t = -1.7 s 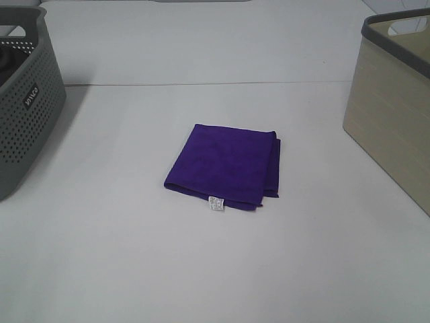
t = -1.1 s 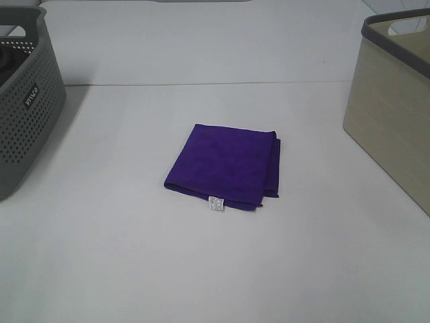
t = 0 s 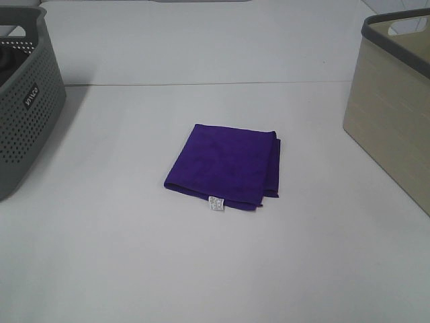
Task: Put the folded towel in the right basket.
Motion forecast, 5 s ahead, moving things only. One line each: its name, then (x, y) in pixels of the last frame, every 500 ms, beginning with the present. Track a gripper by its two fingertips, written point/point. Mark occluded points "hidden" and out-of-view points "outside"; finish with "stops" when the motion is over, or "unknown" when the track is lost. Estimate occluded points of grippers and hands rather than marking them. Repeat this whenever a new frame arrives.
folded purple towel: (225, 166) (225, 166) (225, 166) (225, 166) (225, 166) (225, 166) (225, 166) (225, 166) (225, 166) (225, 166) (210, 167)
black robot gripper: outside outside outside outside outside outside (349, 68)/(404, 88) (273, 103)/(327, 123) (266, 126)/(316, 144) (259, 148)/(306, 165) (239, 160)/(267, 170)

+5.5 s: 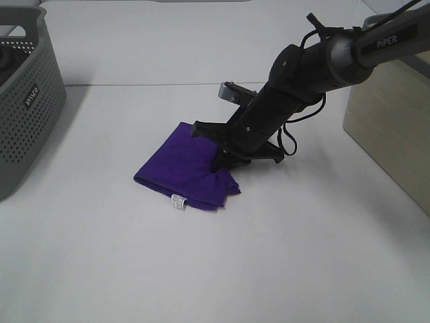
folded purple towel: (191, 168) (240, 71) (274, 4) hidden hidden hidden hidden hidden hidden hidden hidden

